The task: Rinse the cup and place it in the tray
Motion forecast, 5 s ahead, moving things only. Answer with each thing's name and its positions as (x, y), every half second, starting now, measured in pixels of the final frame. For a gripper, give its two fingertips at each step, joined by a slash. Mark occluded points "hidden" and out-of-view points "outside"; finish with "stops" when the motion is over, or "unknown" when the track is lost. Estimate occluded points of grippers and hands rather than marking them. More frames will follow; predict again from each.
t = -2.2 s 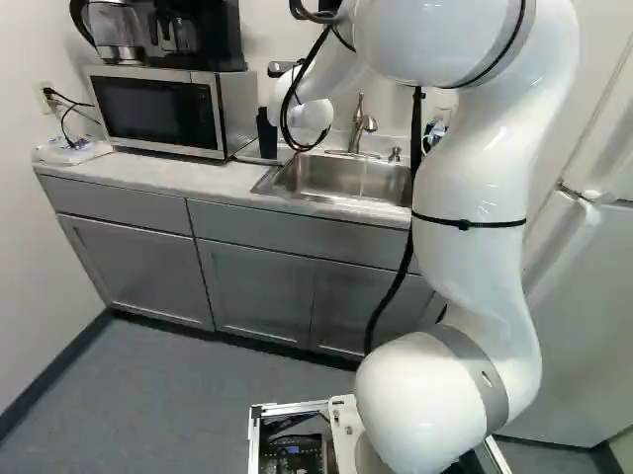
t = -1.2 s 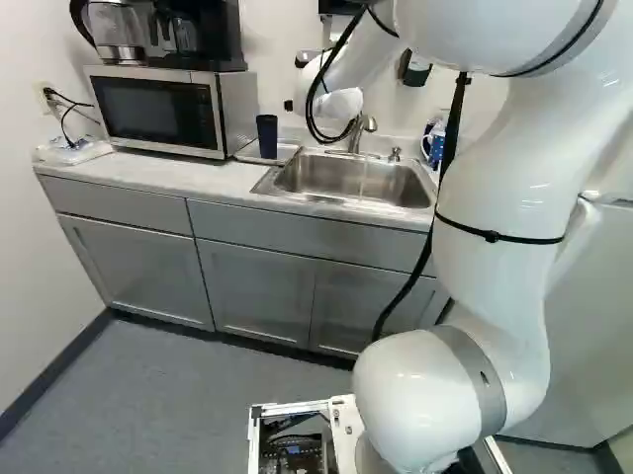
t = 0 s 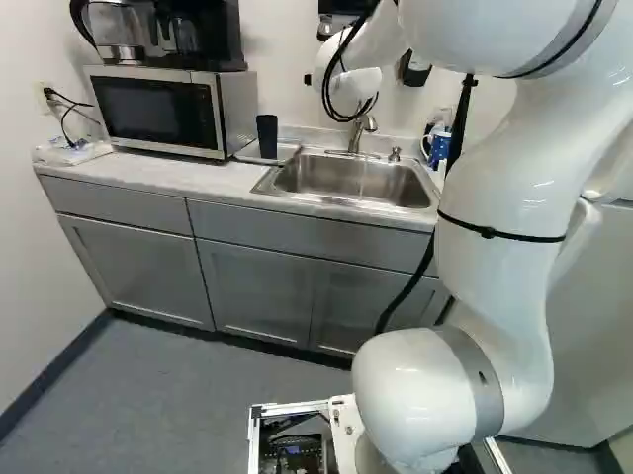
robot gripper: (311, 90)/(351, 95) (319, 83)/(360, 88) (324, 85)/(364, 90) (325, 90)/(365, 95) (325, 94)/(364, 99) (325, 99)/(364, 104) (325, 102)/(365, 107) (325, 104)/(366, 110) stops

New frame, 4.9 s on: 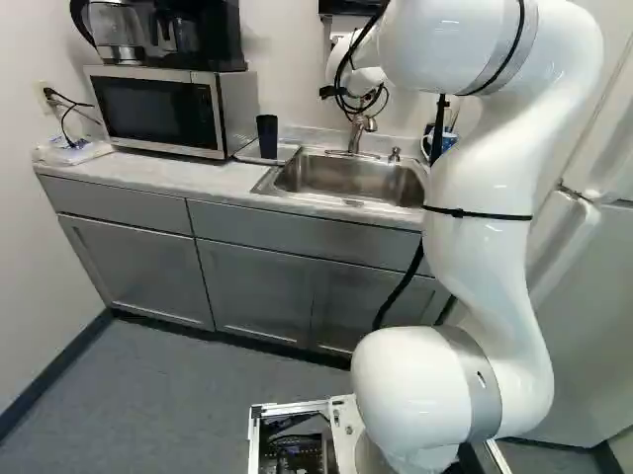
robot gripper: (326, 105)/(369, 112) (326, 106)/(369, 113) (332, 107)/(375, 114) (343, 109)/(386, 116) (351, 115)/(395, 121) (353, 129)/(398, 135) (354, 144)/(401, 149) (355, 158)/(403, 162) stops

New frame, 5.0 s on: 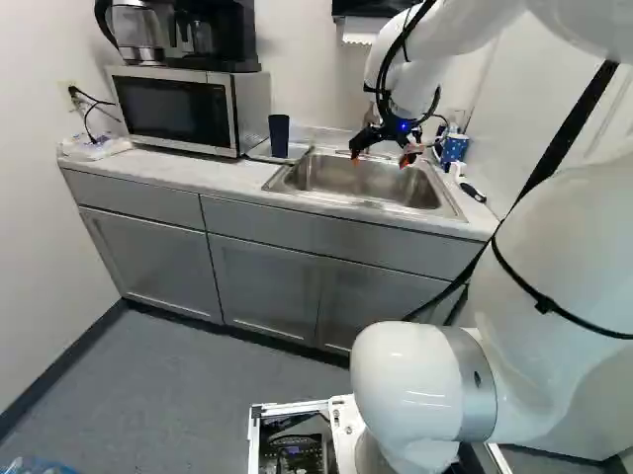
metal faucet handle: (371, 110) (373, 110) (376, 110) (370, 109) (354, 106) (340, 105) (326, 104) stops

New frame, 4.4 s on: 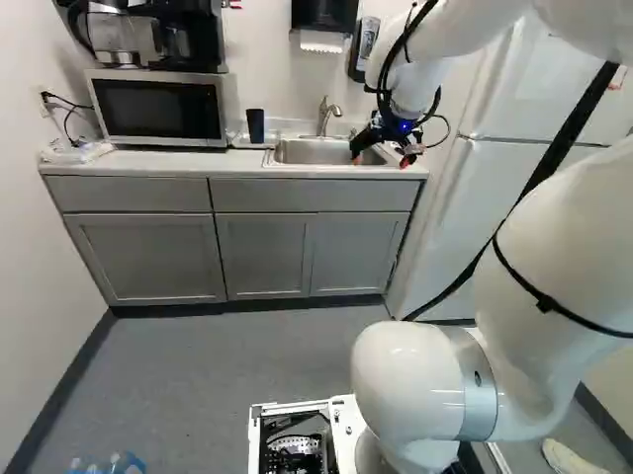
robot gripper: (355, 164)/(402, 167) (354, 165)/(401, 169) (354, 167)/(399, 170) (352, 169)/(398, 173) (349, 177)/(394, 182) (345, 185)/(390, 190) (340, 195)/(386, 202) (336, 205)/(382, 215) (333, 211)/(379, 222) (331, 215)/(378, 228) (330, 217)/(377, 231)

